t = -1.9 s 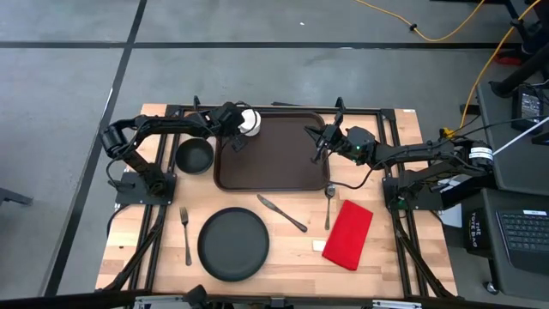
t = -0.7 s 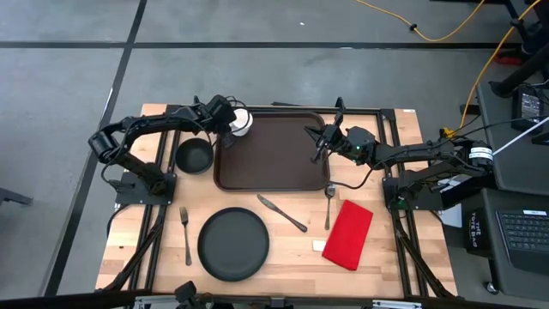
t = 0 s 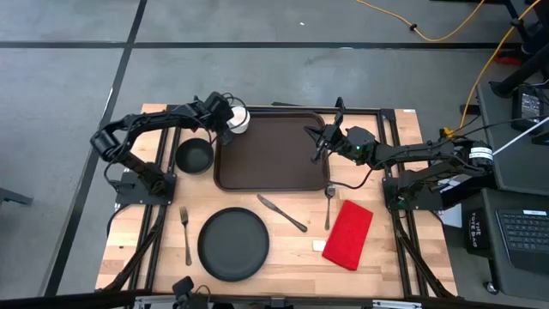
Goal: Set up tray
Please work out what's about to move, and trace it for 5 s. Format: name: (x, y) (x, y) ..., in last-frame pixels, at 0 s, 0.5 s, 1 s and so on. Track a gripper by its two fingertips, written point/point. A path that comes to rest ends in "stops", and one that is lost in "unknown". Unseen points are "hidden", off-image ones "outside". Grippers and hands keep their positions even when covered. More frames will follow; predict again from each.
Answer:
robot's left gripper: (227, 125)/(228, 127) (227, 125)/(228, 127) (228, 126)/(229, 128) (228, 125)/(230, 129) (226, 122)/(228, 128) (226, 115)/(228, 121) (223, 113)/(226, 120) (231, 134)/(231, 135) (235, 164)/(235, 164) (237, 196)/(237, 196) (230, 208)/(231, 208)
robot's right gripper: (304, 128)/(305, 127) (304, 128)/(305, 127) (304, 128)/(305, 126) (304, 128)/(305, 126) (304, 128)/(305, 126) (304, 128)/(305, 126) (304, 128)/(305, 126) (304, 131)/(305, 130) (299, 148)/(299, 148) (301, 166)/(301, 165) (302, 176)/(303, 175)

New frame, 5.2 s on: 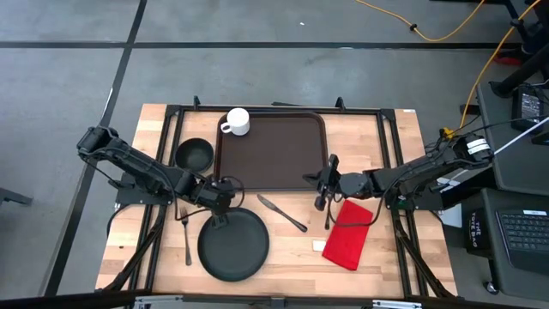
black plate: (233, 244) (233, 244) (233, 244) (234, 242) (236, 241) (245, 220) (248, 196) (249, 180) (250, 171) (249, 167) (247, 164)
robot's left gripper: (228, 205)/(228, 207) (218, 208)/(222, 214) (214, 211)/(218, 219) (213, 217)/(214, 219) (219, 212)/(219, 212) (223, 195)/(223, 195) (223, 174)/(223, 174) (224, 158)/(224, 158) (227, 152)/(227, 152) (223, 145)/(223, 145) (220, 142)/(220, 142)

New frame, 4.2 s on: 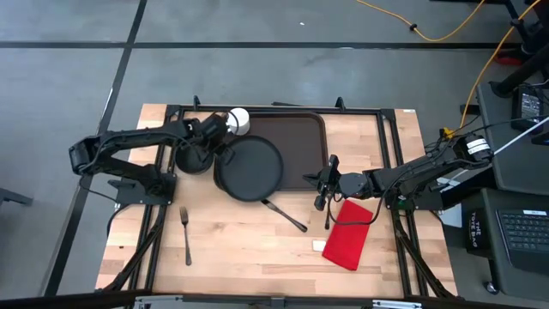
robot's left gripper: (226, 150)/(226, 150) (221, 143)/(221, 143) (221, 144)/(221, 144) (222, 142)/(222, 142) (220, 137)/(222, 139) (221, 136)/(224, 139) (224, 142)/(225, 144) (210, 157)/(211, 159) (198, 163)/(202, 168) (196, 169)/(201, 174) (197, 168)/(201, 173)

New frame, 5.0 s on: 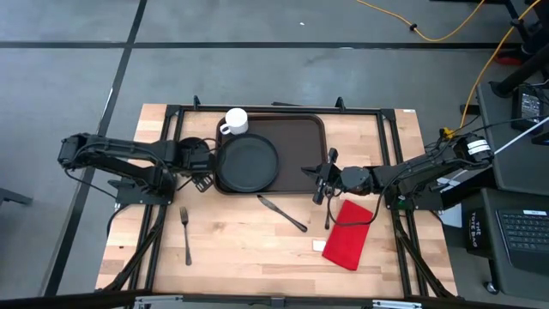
black bowl: (190, 155) (192, 155) (193, 154) (194, 154) (203, 145) (223, 143) (240, 149) (244, 152) stops
robot's left gripper: (197, 168)/(201, 173) (197, 169)/(201, 175) (202, 171)/(204, 175) (203, 171)/(203, 171) (207, 163)/(207, 163) (231, 165)/(231, 165) (242, 168)/(242, 168) (244, 172)/(244, 172) stops

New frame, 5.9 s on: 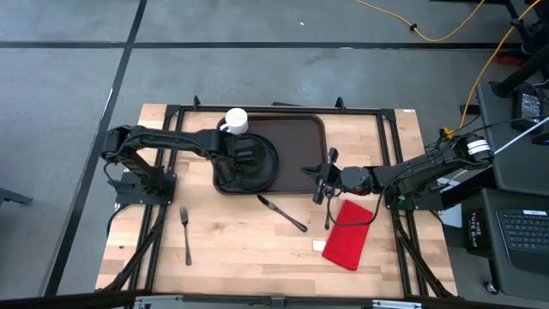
robot's left gripper: (243, 167)/(243, 170) (240, 161)/(240, 161) (232, 164)/(232, 164) (232, 164)/(232, 164) (232, 169)/(232, 169) stops
robot's right gripper: (301, 170)/(302, 168) (301, 170)/(302, 168) (301, 170)/(302, 169) (303, 182)/(303, 181) (316, 210)/(316, 210) (325, 235)/(325, 235) (331, 259)/(331, 259) (356, 274)/(356, 274) (357, 285)/(357, 285) (360, 283)/(360, 281) (353, 284)/(354, 275)

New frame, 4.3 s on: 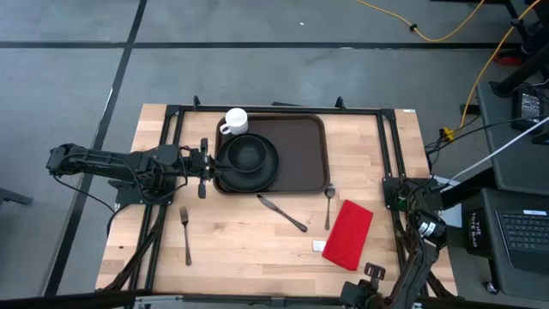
robot's right gripper: (359, 285)/(359, 283) (357, 283)/(357, 279) (353, 286)/(353, 272) (353, 282)/(351, 269) (352, 278)/(352, 266) (353, 278)/(353, 267) (357, 280)/(356, 269) (360, 271)/(359, 260) (357, 275)/(357, 264) (358, 267)/(356, 257) (351, 268)/(349, 258)

